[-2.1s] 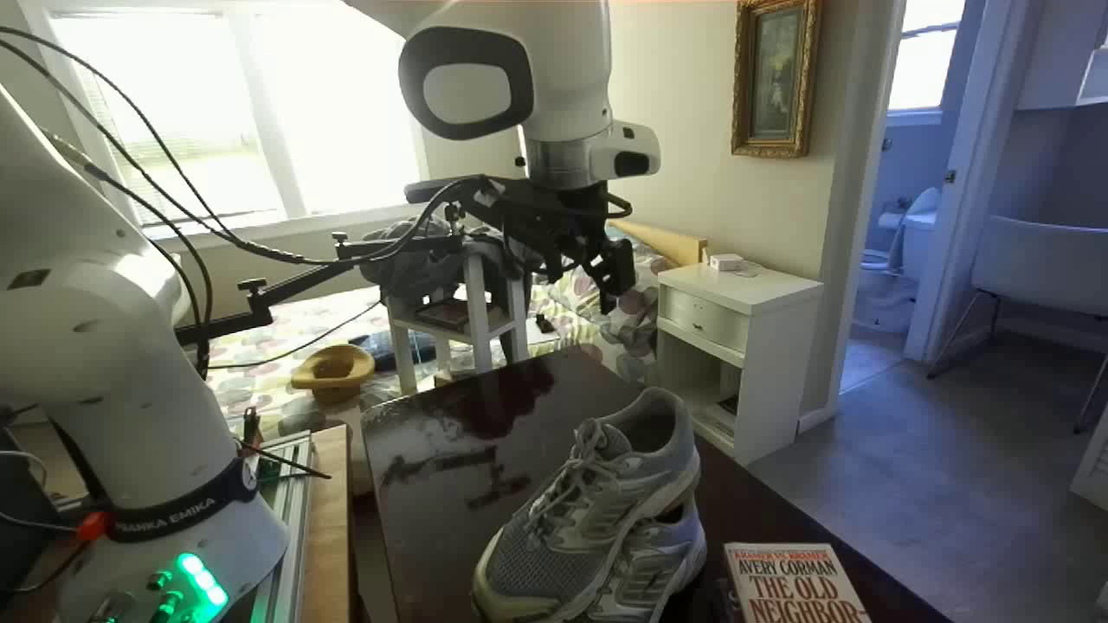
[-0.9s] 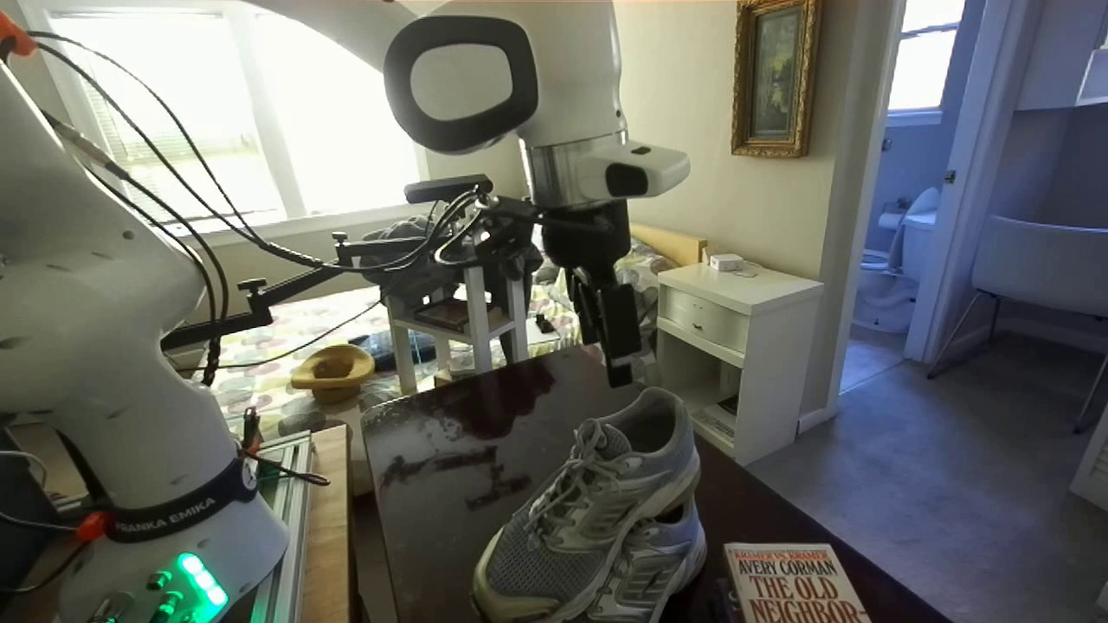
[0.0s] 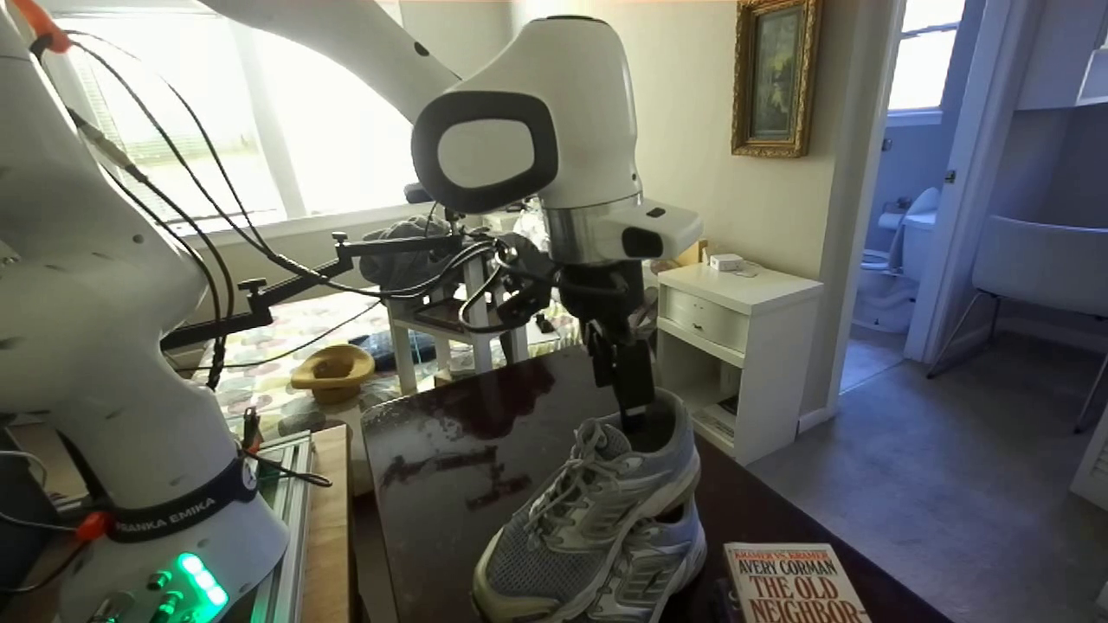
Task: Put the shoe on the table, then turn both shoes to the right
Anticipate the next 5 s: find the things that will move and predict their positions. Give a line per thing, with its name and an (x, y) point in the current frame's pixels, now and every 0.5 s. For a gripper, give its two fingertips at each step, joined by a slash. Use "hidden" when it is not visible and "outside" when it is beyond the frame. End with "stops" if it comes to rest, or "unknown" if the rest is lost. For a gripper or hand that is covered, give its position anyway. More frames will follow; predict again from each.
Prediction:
gray running shoe: (589, 507) (587, 505) (564, 478) (551, 433) (547, 417) (562, 437) (593, 446) (589, 465) (565, 491) (556, 500) (546, 512)
gripper: (635, 430)/(609, 387) (623, 449)/(608, 423) (602, 423)/(599, 419) (581, 370)/(578, 366) (575, 361)/(572, 358) (585, 382)/(582, 379) (615, 389)/(612, 385) (613, 411)/(610, 407) (595, 432)/(592, 428) (592, 439)/(588, 434) (573, 449)/(570, 445)

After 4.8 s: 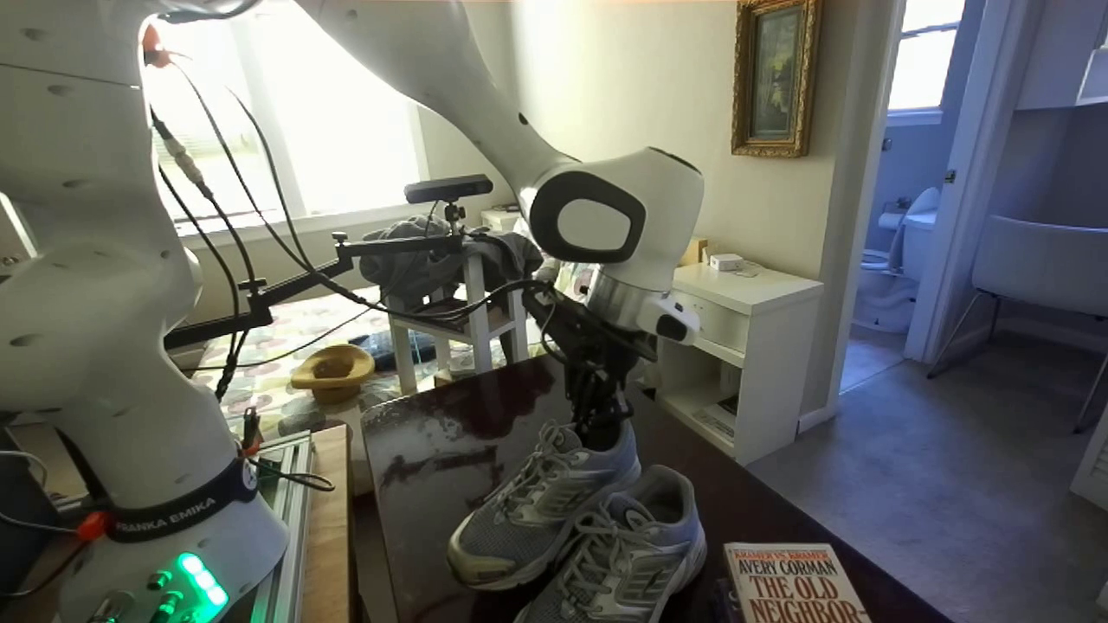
gray running shoe: (545, 507) (548, 520) (548, 530) (548, 534) (546, 535) (545, 533) (546, 533) (547, 535) (546, 536) (541, 525) (526, 488)
gray running shoe: (620, 561) (620, 561) (621, 561) (622, 562) (623, 562) (623, 562) (623, 563) (623, 564) (621, 562) (610, 556) (583, 535)
gripper: (579, 445)/(576, 441) (578, 457)/(575, 453) (583, 466)/(580, 461) (584, 471)/(579, 465) (605, 480)/(582, 450) (647, 480)/(602, 441) (644, 493)/(594, 456) (644, 506)/(592, 470) (629, 510)/(606, 492) (620, 499)/(613, 492) (602, 474)/(596, 466)

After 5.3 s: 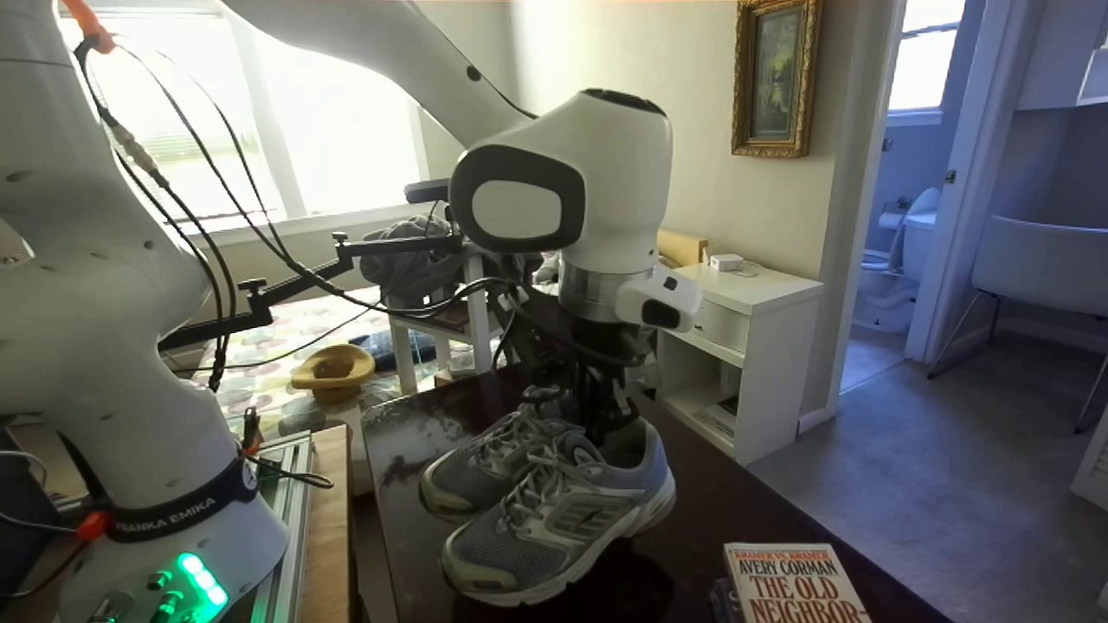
gray running shoe: (512, 453) (514, 459) (535, 448) (570, 446) (593, 459) (609, 472) (618, 481) stops
gripper: (594, 447)/(589, 439) (590, 458)/(585, 450) (594, 459)/(592, 451) (598, 458)/(602, 450) (595, 470)/(601, 464) (601, 477)/(609, 472) (599, 490)/(608, 486) (593, 494)/(613, 485) (583, 488)/(630, 461) (581, 469)/(617, 428) (584, 450)/(590, 406)

